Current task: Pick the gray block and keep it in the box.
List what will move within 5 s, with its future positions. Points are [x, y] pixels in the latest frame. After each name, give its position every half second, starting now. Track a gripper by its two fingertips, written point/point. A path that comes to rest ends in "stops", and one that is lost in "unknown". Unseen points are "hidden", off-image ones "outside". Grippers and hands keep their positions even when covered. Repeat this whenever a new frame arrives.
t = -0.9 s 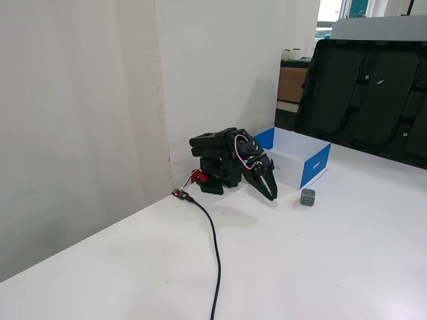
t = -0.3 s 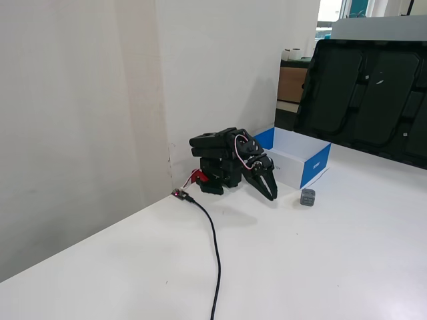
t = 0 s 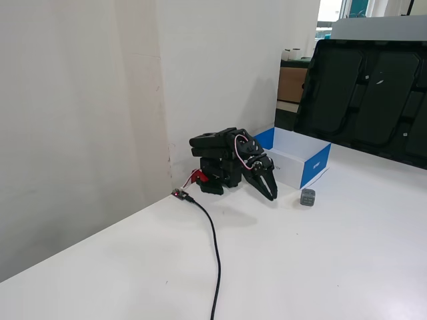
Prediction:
gray block: [308, 197] [308, 197] [308, 197] [308, 197] [308, 197] [308, 197] [308, 197] [308, 197] [307, 197] [309, 194] [316, 168]
gripper: [274, 201]/[274, 201] [274, 201]/[274, 201] [274, 201]/[274, 201] [277, 196]/[277, 196] [286, 184]/[286, 184] [298, 181]/[298, 181] [299, 187]/[313, 185] [299, 191]/[317, 191] [296, 198]/[313, 199] [300, 199]/[310, 199] [319, 173]/[330, 172]

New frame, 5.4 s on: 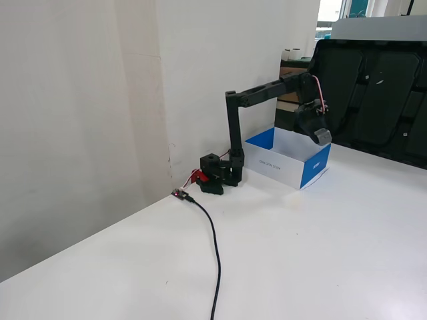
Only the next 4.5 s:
gray block: [323, 137] [302, 127] hidden hidden hidden hidden hidden hidden hidden hidden
gripper: [317, 144]/[326, 140] [297, 134]/[304, 131] [291, 137]/[300, 133] [308, 146]/[308, 146] [303, 175]/[303, 175] [290, 189]/[290, 189] [288, 189]/[288, 189] [281, 196]/[281, 196] [278, 199]/[278, 199] [278, 200]/[278, 200]

